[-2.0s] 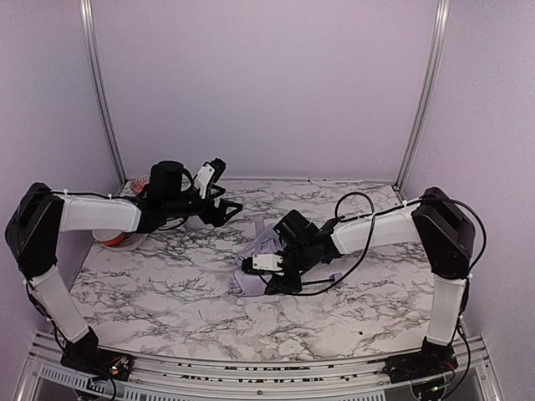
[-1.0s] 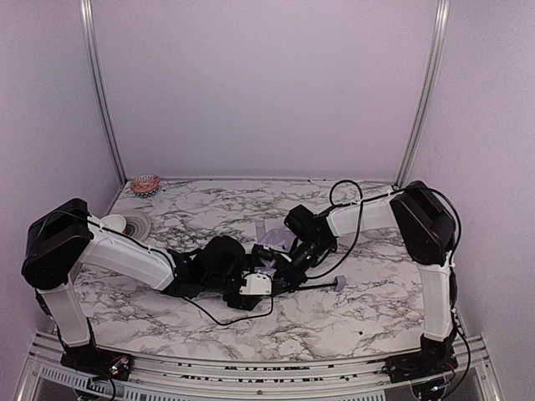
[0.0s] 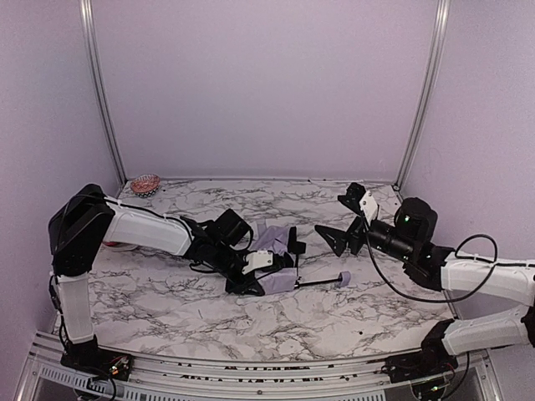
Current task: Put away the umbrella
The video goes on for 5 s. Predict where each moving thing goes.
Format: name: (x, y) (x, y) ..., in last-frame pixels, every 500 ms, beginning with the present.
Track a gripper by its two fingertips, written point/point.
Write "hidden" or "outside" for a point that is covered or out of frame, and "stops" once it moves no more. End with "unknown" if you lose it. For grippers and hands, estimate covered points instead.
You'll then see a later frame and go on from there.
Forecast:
robot's left gripper: (263, 285)/(262, 295) (270, 281)/(270, 288) (269, 282)/(269, 288) (268, 283)/(267, 290) (250, 245)/(252, 264) (238, 239)/(241, 272) (250, 255)/(246, 290) (252, 270)/(250, 282) (264, 273)/(263, 284) (265, 274)/(265, 282) (262, 281)/(262, 287)
robot's right gripper: (315, 227)/(337, 199) (288, 281)/(299, 244) (287, 295)/(288, 264) (285, 285)/(284, 272) (281, 289)/(281, 278) (272, 279)/(273, 271) (270, 282)/(270, 277) (271, 288)/(271, 281) (288, 287)/(289, 269) (288, 288)/(291, 261) (282, 291)/(282, 265)

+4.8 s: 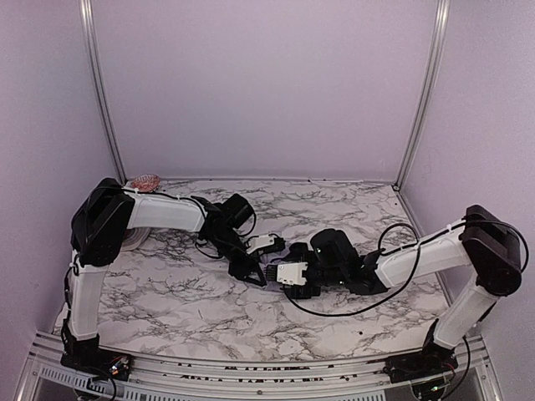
lavender folding umbrella: (293, 266) (289, 266) (285, 267) (280, 274) (278, 283) (279, 284) (281, 282) (285, 283) stops
robot's left gripper: (262, 279)/(262, 286) (258, 282)/(258, 287) (241, 269)/(245, 282) (227, 248)/(233, 272) (251, 265)/(249, 295) (255, 276)/(250, 305) (256, 283)/(254, 294) (260, 285)/(258, 295) (263, 290)/(261, 297) (260, 293)/(257, 301) (237, 265)/(241, 292)
robot's right gripper: (282, 288)/(283, 260) (278, 284)/(277, 267) (272, 284)/(273, 269) (272, 287)/(272, 276) (274, 297)/(273, 291) (273, 295)/(273, 291) (274, 292)/(274, 287) (295, 267)/(298, 255) (286, 300)/(288, 274) (285, 295)/(285, 285) (284, 294)/(284, 284)

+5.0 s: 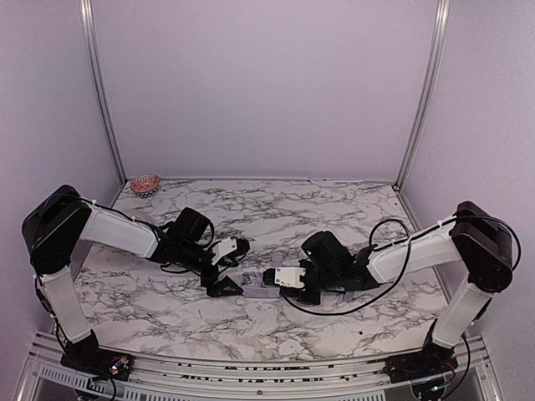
lavender folding umbrella: (286, 284) (283, 290) (281, 287) (281, 282) (278, 270) (265, 246) (265, 201) (269, 181) (273, 176) stops
robot's left gripper: (237, 265)/(241, 292) (250, 266)/(249, 304) (263, 266)/(257, 300) (263, 275)/(258, 292) (265, 272)/(264, 277) (245, 249)/(248, 255) (240, 205)/(244, 212) (243, 182)/(248, 190) (247, 180)/(251, 188) (247, 176)/(252, 184) (247, 176)/(252, 183)
robot's right gripper: (284, 294)/(284, 284) (279, 302)/(280, 293) (278, 300)/(279, 293) (279, 295)/(280, 289) (284, 287)/(288, 270) (296, 246)/(306, 224) (299, 237)/(308, 215) (284, 237)/(290, 216) (266, 235)/(269, 218) (262, 234)/(263, 226) (264, 232)/(264, 232)

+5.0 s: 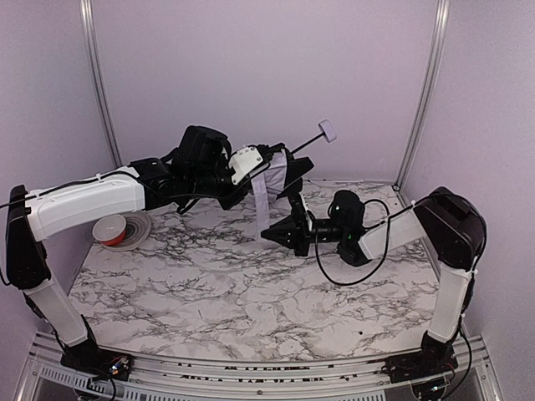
lavender folding umbrella: (274, 173) (277, 189) (283, 217) (291, 255) (288, 291) (287, 295) (282, 294) (282, 292) (281, 283) (281, 287) (281, 296)
robot's left gripper: (247, 176)/(252, 183) (251, 196)/(254, 204) (250, 218)/(249, 227) (266, 253)/(263, 262) (262, 293)/(258, 299) (263, 300)/(261, 303) (256, 295)/(256, 298) (254, 289)/(254, 293) (256, 280)/(256, 285) (256, 289)/(254, 296) (259, 292)/(256, 300)
robot's right gripper: (264, 232)/(264, 232) (290, 209)/(290, 209) (289, 187)/(289, 186) (283, 208)/(283, 208) (276, 260)/(276, 260) (273, 281)/(273, 280) (267, 284)/(267, 283) (264, 299)/(262, 295) (273, 297)/(272, 291) (300, 188)/(307, 183) (281, 262)/(289, 259)

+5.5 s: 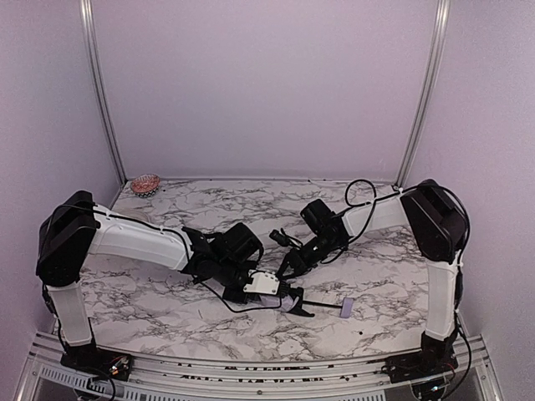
lavender folding umbrella: (283, 299) (282, 299) (278, 302) (277, 303) (277, 303) (277, 303) (277, 303) (279, 296) (284, 279) (288, 273) (292, 279)
robot's left gripper: (260, 292)/(257, 300) (259, 293)/(257, 301) (255, 295)/(252, 303) (256, 295)/(253, 303) (257, 295)/(253, 303) (256, 296)/(253, 304) (256, 296)/(252, 304) (258, 292)/(254, 300) (263, 273)/(260, 281) (266, 273)/(267, 278) (270, 286)/(272, 289)
robot's right gripper: (277, 279)/(279, 278) (284, 245)/(284, 245) (294, 252)/(299, 252) (292, 273)/(298, 274) (285, 265)/(294, 263) (283, 273)/(292, 268) (282, 287)/(286, 285) (287, 274)/(287, 274) (277, 246)/(277, 246) (286, 243)/(286, 243) (285, 263)/(286, 263)

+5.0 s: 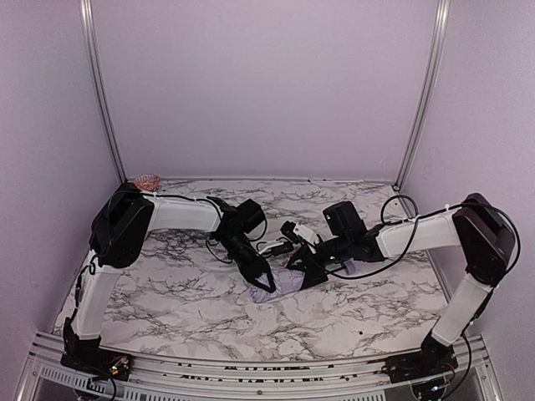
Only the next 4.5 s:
lavender folding umbrella: (293, 279) (293, 279) (292, 276) (289, 274) (285, 298) (272, 270) (269, 233) (263, 197) (265, 186) (267, 182)
robot's left gripper: (270, 287)/(272, 290) (270, 289)/(272, 292) (266, 283)/(269, 287) (265, 279)/(267, 284) (259, 296)/(259, 303) (247, 275)/(249, 281) (242, 247)/(246, 252) (239, 202)/(244, 208) (240, 187)/(244, 194) (242, 186)/(246, 193)
robot's right gripper: (285, 265)/(285, 265) (278, 278)/(278, 277) (279, 285)/(279, 283) (289, 297)/(290, 291) (309, 228)/(314, 220) (304, 236)/(310, 229) (303, 237)/(307, 227) (286, 240)/(288, 225) (266, 242)/(268, 221) (262, 235)/(262, 230)

